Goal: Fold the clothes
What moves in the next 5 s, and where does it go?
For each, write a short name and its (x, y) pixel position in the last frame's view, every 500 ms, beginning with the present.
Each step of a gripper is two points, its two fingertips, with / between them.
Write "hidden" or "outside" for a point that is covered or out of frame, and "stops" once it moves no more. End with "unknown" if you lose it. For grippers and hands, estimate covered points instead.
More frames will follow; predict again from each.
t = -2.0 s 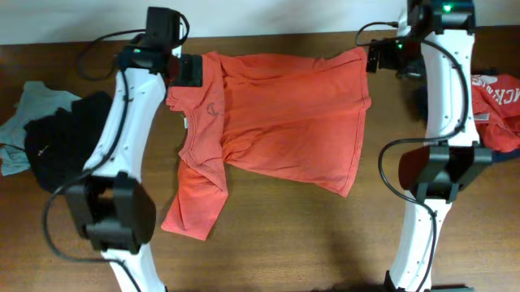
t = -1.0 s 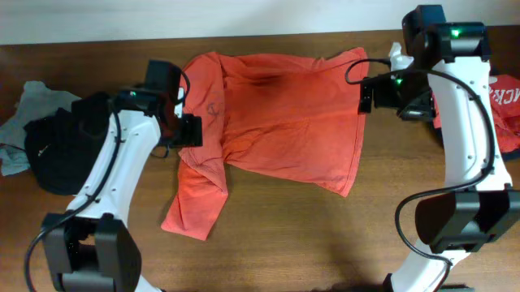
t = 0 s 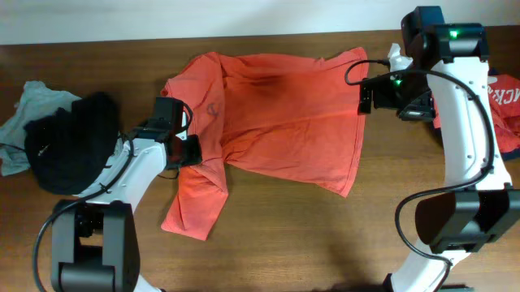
orange-red t-shirt: (266, 127) (266, 127) (266, 127) (261, 127) (250, 128) stops
robot's left gripper: (179, 157)/(193, 154) (182, 162)/(192, 159) (187, 153)/(187, 153) (134, 132)/(134, 132) (45, 128)/(76, 107) (87, 136)/(124, 119) (138, 168)/(172, 158) (152, 207)/(182, 194) (160, 222)/(180, 213) (172, 217)/(172, 217) (170, 209)/(170, 209)
robot's right gripper: (359, 112)/(401, 118) (359, 113)/(401, 118) (359, 113)/(401, 118) (359, 112)/(401, 118) (359, 114)/(401, 119) (379, 116)/(427, 126) (344, 158)/(386, 165) (325, 182)/(362, 188) (324, 188)/(357, 193) (326, 188)/(351, 192) (341, 184)/(346, 185)

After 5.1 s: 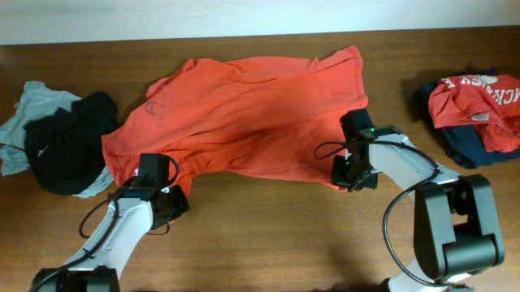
orange-red t-shirt: (247, 129) (257, 133) (270, 134) (272, 123) stops
robot's left gripper: (170, 209)/(170, 209) (168, 197)/(168, 197) (172, 197)/(172, 197) (168, 140)/(168, 140) (170, 123)/(170, 123) (167, 112)/(167, 112) (155, 108)/(169, 102) (140, 57)/(162, 52) (166, 56)/(184, 53) (192, 56)/(208, 55) (201, 64)/(208, 65)
robot's right gripper: (345, 186)/(345, 186) (388, 194)/(388, 194) (400, 192)/(400, 192) (400, 148)/(400, 148) (392, 130)/(392, 130) (391, 127)/(391, 127) (375, 128)/(404, 140) (397, 66)/(438, 76) (383, 65)/(420, 72) (377, 62)/(412, 67) (373, 68)/(407, 73)

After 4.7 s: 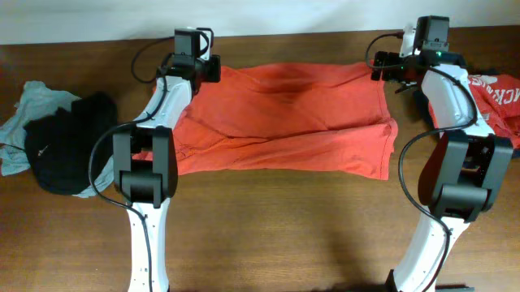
orange-red t-shirt: (270, 120) (270, 120) (270, 120) (270, 120) (270, 120) (268, 118) (265, 125) (262, 131) (262, 138) stops
robot's left gripper: (201, 62)/(216, 62) (198, 67)/(204, 67) (198, 74)/(198, 74) (197, 74)/(197, 74) (194, 70)/(194, 70) (187, 69)/(187, 69) (179, 78)/(179, 78) (169, 95)/(169, 95) (172, 123)/(172, 123) (170, 126)/(177, 127) (144, 113)/(182, 115)
robot's right gripper: (373, 68)/(408, 72) (373, 69)/(407, 74) (370, 69)/(401, 73) (358, 71)/(377, 74) (367, 68)/(372, 69) (388, 77)/(388, 77) (395, 95)/(395, 95) (398, 107)/(398, 107) (398, 107)/(398, 108) (388, 130)/(400, 133) (384, 121)/(412, 131)

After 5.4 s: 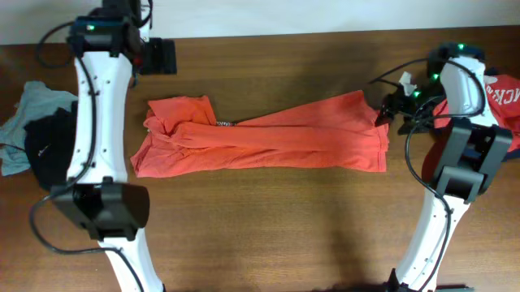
orange-red t-shirt: (262, 140) (262, 140) (261, 140) (292, 137) (298, 136) (277, 138) (273, 136) (274, 136) stops
robot's left gripper: (124, 63)/(168, 62) (122, 62)/(168, 61) (122, 63)/(168, 61) (122, 63)/(168, 61) (122, 63)/(168, 61) (122, 63)/(168, 61) (122, 63)/(168, 61) (140, 81)/(181, 79) (175, 126)/(207, 121) (186, 133)/(216, 129) (219, 134)/(232, 133)
robot's right gripper: (375, 125)/(397, 133) (369, 131)/(387, 136) (358, 136)/(359, 137) (405, 121)/(405, 121) (386, 106)/(386, 106) (326, 111)/(329, 111) (297, 125)/(325, 122) (310, 103)/(340, 103) (336, 97)/(371, 99) (378, 91)/(413, 101) (400, 88)/(432, 104)

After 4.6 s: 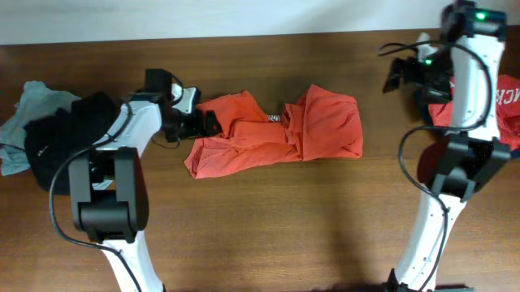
orange-red t-shirt: (275, 135) (278, 135) (242, 134) (241, 120) (284, 118) (313, 131) (313, 131) (314, 130) (318, 126) (321, 122) (330, 116)
robot's left gripper: (191, 133)/(220, 130) (222, 134)/(225, 134) (173, 139)/(174, 138) (190, 106)/(192, 106) (279, 103)/(281, 104) (299, 123)/(315, 132) (290, 91)/(318, 105) (194, 25)/(232, 30) (137, 37)/(176, 35) stops
robot's right gripper: (387, 90)/(421, 102) (400, 88)/(432, 104) (399, 88)/(431, 104) (393, 88)/(425, 102) (392, 88)/(424, 102) (392, 88)/(424, 102) (391, 88)/(423, 101) (342, 89)/(373, 97) (295, 111)/(325, 111) (318, 117)/(321, 117) (350, 95)/(352, 95)

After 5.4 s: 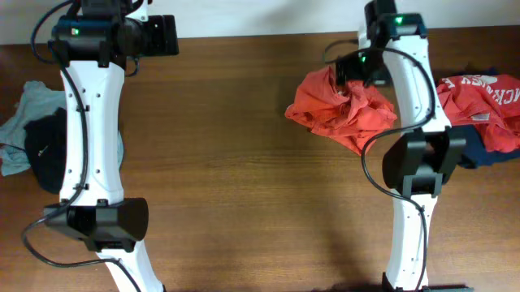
orange-red t-shirt: (342, 109) (342, 109) (342, 109) (342, 109) (342, 109) (344, 110) (348, 117) (351, 123) stops
robot's right gripper: (338, 81)/(373, 81) (310, 70)/(339, 63) (300, 74)/(323, 68) (310, 71)/(335, 67) (322, 80)/(327, 79) (340, 91)/(340, 91) (369, 131)/(369, 131) (362, 132)/(397, 141) (374, 101)/(396, 106) (366, 103)/(373, 104) (376, 75)/(376, 76)

